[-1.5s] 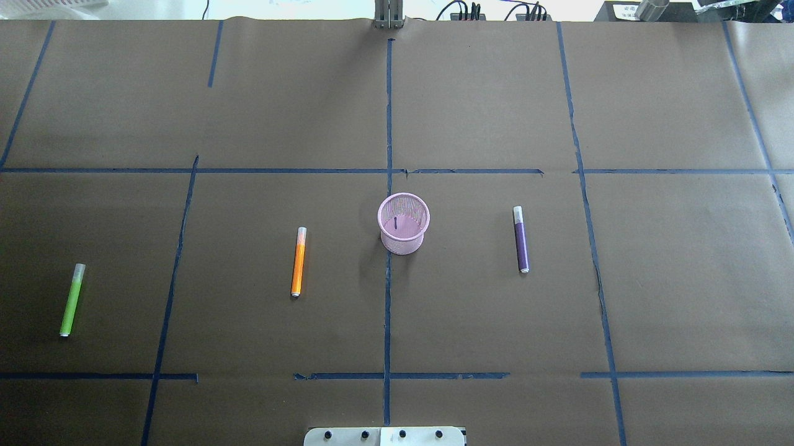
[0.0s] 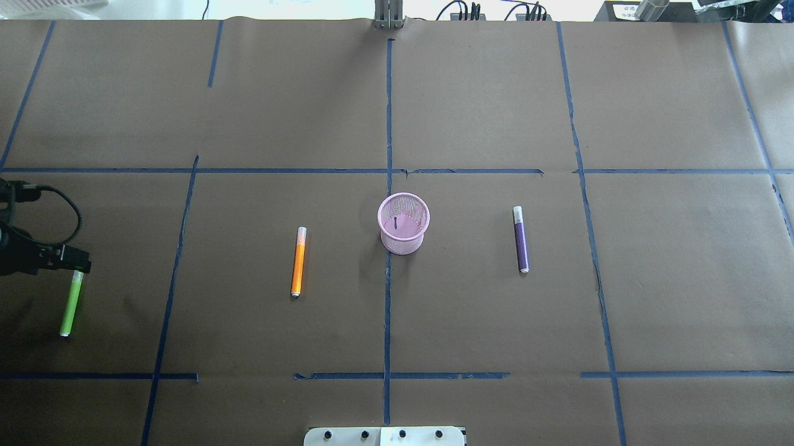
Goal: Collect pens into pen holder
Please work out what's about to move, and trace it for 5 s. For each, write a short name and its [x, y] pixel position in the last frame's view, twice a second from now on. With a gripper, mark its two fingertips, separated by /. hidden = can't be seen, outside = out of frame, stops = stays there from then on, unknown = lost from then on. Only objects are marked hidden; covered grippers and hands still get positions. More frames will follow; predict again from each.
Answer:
green pen: [72, 300] [72, 300] [73, 300] [74, 300] [132, 254] [191, 207] [250, 160] [350, 154] [393, 168] [404, 199] hidden
robot's left gripper: [37, 269]/[86, 268] [47, 283]/[91, 284] [57, 284]/[91, 284] [74, 280]/[82, 281] [88, 263]/[97, 263] [162, 199]/[170, 200] [247, 139]/[255, 140] [348, 132]/[358, 133] [393, 154]/[402, 155] [399, 182]/[409, 183] [387, 183]/[426, 187]

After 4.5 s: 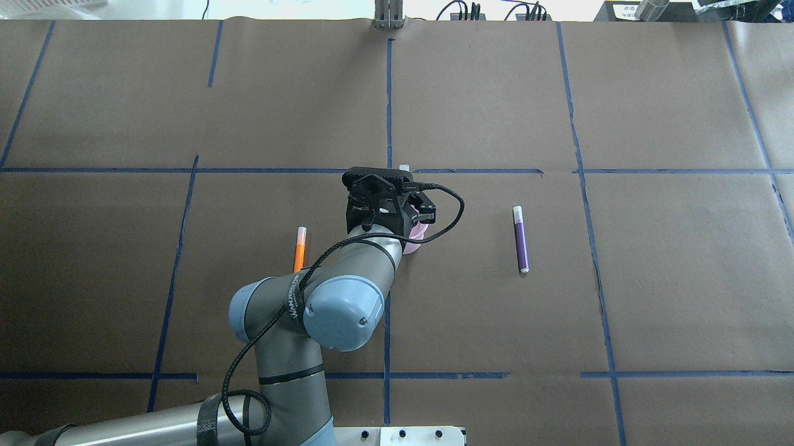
green pen: [404, 201] hidden [404, 217] stops
robot's left gripper: [399, 182]/[409, 183] [386, 183]/[427, 188] [366, 182]/[419, 192] [270, 207]/[324, 217] [212, 215]/[266, 231] stops

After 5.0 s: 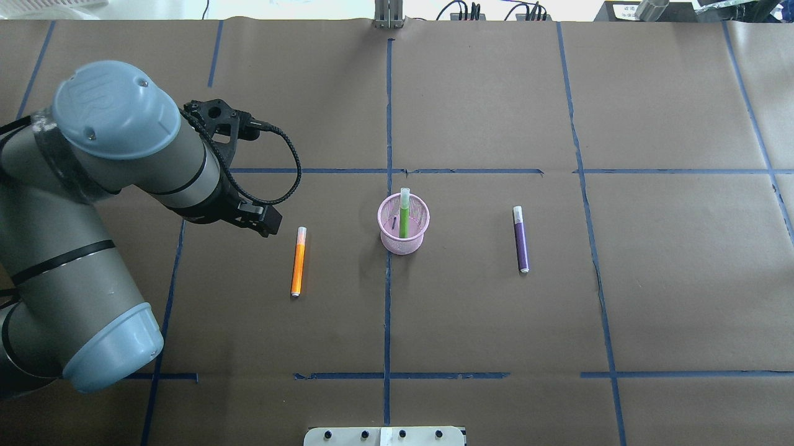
yellow pen: hidden hidden hidden [740, 91] [590, 70] [491, 117] [432, 162] [412, 187] [402, 208] [398, 217] [398, 217]
robot's left gripper: [210, 217]/[265, 230] [210, 217]/[265, 231] [208, 217]/[263, 231] [194, 211]/[249, 224] [160, 203]/[214, 217] [154, 201]/[208, 216] [155, 200]/[209, 215] [156, 200]/[209, 215] [157, 199]/[211, 213] [163, 203]/[218, 214] [211, 219]/[262, 222]
robot's right gripper: outside outside outside [721, 82]/[729, 80] [582, 79]/[591, 78] [480, 122]/[489, 122] [422, 177]/[432, 176] [410, 195]/[419, 194] [390, 199]/[413, 197] [395, 188]/[445, 186] [474, 144]/[527, 143]

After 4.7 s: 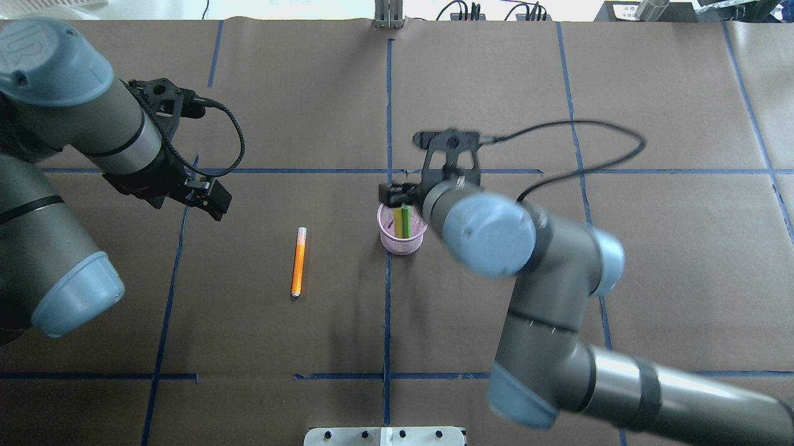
orange pen: [299, 261] [299, 261] [299, 261] [299, 261] [299, 261] [299, 261] [304, 249] [317, 207] [343, 166] [365, 168] [382, 191]
robot's left gripper: [177, 206]/[231, 215] [231, 227]/[281, 228] [269, 241]/[313, 240] [276, 246]/[316, 244] [284, 248]/[311, 248] [290, 253]/[309, 253] [299, 246]/[308, 246] [314, 199]/[322, 196] [336, 156]/[344, 152] [371, 172]/[380, 169] [383, 196]/[392, 194]
robot's right gripper: [420, 174]/[471, 173] [515, 128]/[568, 124] [606, 118]/[657, 107] [620, 121]/[669, 109] stops

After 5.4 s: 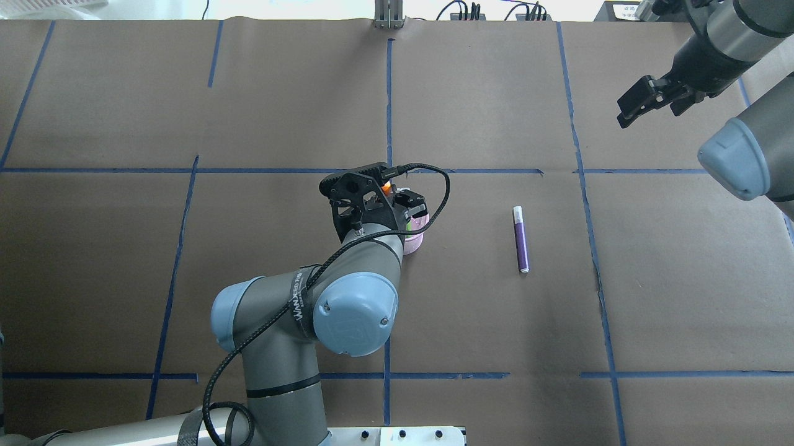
purple pen: [521, 239] [521, 239] [521, 239] [521, 239] [521, 239] [521, 239] [521, 239] [521, 239] [521, 239] [521, 239] [515, 223]
robot's left gripper: [383, 191]/[392, 189] [378, 184]/[387, 182] [382, 187]/[392, 185] [371, 196]/[416, 186] [359, 207]/[412, 202] [290, 209]/[341, 214] [260, 201]/[309, 211] stops
robot's right gripper: [622, 124]/[672, 111] [622, 123]/[672, 111] [622, 123]/[672, 111] [622, 124]/[672, 112] [600, 128]/[650, 121] [548, 153]/[598, 154] [516, 191]/[561, 192] [507, 215]/[543, 214] [508, 223]/[536, 222] [514, 225]/[527, 224] [509, 203]/[517, 203]

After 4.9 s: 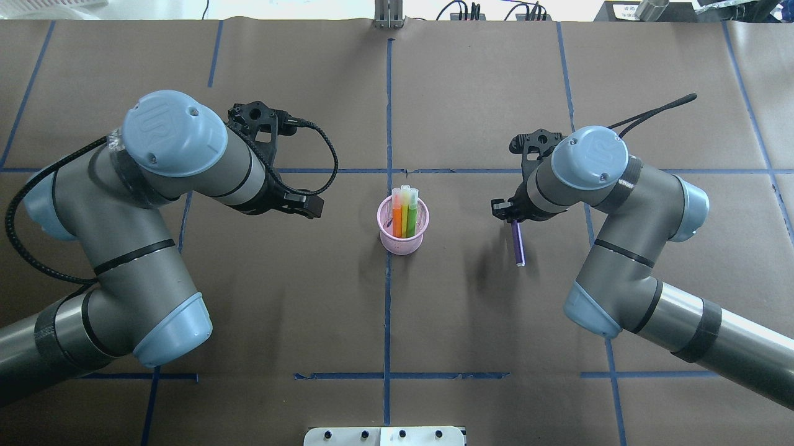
purple pen: [517, 233] [510, 199] [472, 170] [438, 172] [426, 189] hidden hidden [416, 224] stops
robot's left gripper: [260, 203]/[310, 213] [260, 203]/[309, 213] [260, 205]/[309, 214] [261, 205]/[310, 214] [262, 205]/[311, 214] [262, 205]/[311, 215] [262, 205]/[311, 215] [262, 206]/[311, 216] [253, 206]/[303, 216] [201, 182]/[251, 194] [91, 143]/[139, 158]
robot's right gripper: [511, 215]/[519, 215] [501, 166]/[510, 166] [462, 141]/[471, 142] [436, 156]/[446, 158] [429, 175]/[439, 176] [415, 175]/[434, 178] [396, 177]/[443, 184] [422, 161]/[472, 172] [476, 153]/[528, 157] [568, 150]/[620, 142] [712, 154]/[760, 136]

